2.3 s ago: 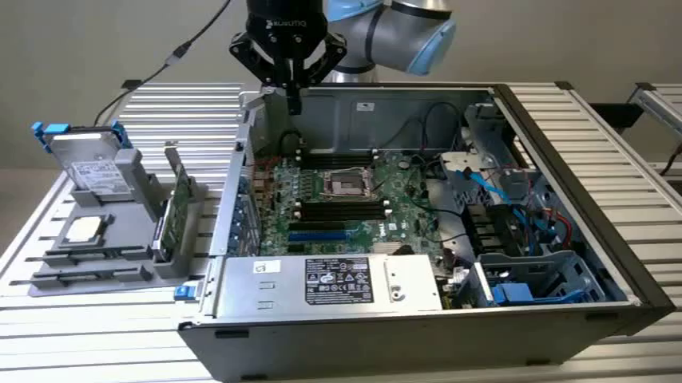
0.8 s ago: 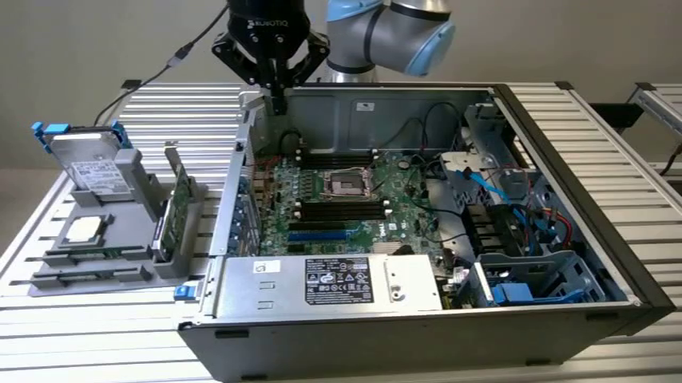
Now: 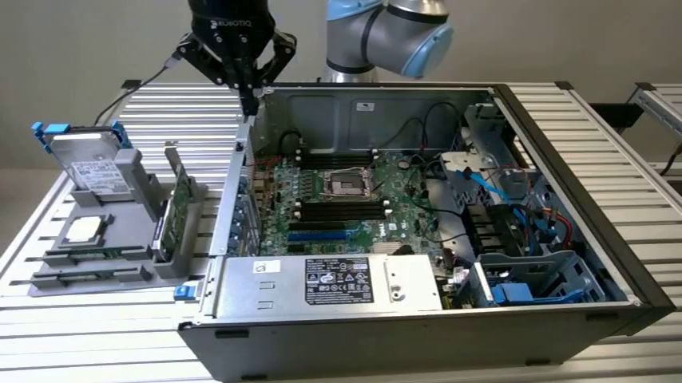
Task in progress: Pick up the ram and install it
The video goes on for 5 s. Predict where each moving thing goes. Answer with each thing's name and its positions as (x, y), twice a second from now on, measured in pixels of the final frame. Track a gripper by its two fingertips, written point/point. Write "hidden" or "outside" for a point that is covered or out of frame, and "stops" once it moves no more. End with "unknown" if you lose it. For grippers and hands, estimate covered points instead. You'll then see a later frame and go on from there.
gripper: (249, 110)/(249, 110) (231, 110)/(231, 110) (212, 113)/(212, 113) (195, 119)/(195, 119) (179, 127)/(179, 126) (163, 134)/(163, 134) (147, 142)/(147, 142) (127, 152)/(127, 152) (107, 162)/(107, 162) (91, 170)/(91, 170) (74, 178)/(74, 178)

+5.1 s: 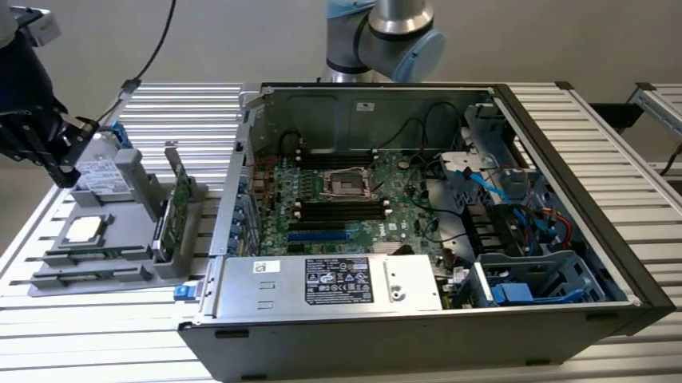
gripper: (71, 180)/(71, 179) (63, 182)/(63, 182) (63, 182)/(63, 182) (63, 182)/(63, 182) (62, 182)/(62, 182) (61, 182)/(61, 182) (60, 183)/(60, 183) stops

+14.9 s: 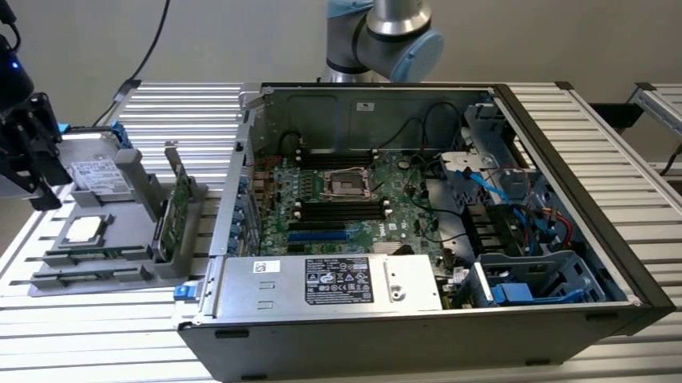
gripper: (61, 183)/(50, 205) (61, 187)/(49, 209) (63, 191)/(51, 213) (66, 197)/(54, 219) (69, 203)/(56, 226) (71, 210)/(59, 233) (75, 215)/(62, 238) (78, 220)/(65, 244) (81, 226)/(68, 249) (83, 230)/(71, 253) (86, 235)/(74, 258)

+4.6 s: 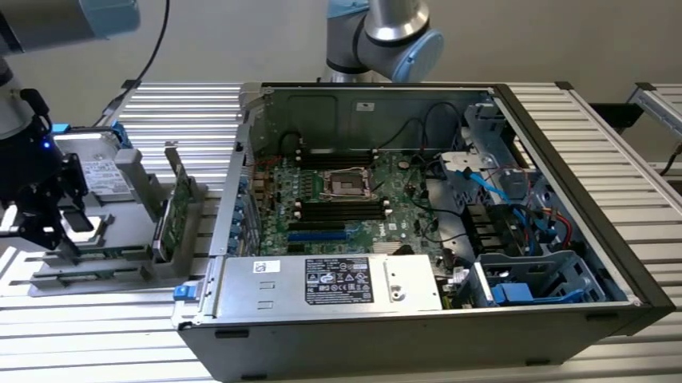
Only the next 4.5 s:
gripper: (84, 231)/(71, 254) (87, 236)/(74, 259) (89, 241)/(77, 264) (91, 247)/(78, 271) (93, 252)/(81, 276) (97, 257)/(84, 280) (101, 260)/(89, 284) (103, 263)/(92, 286) stops

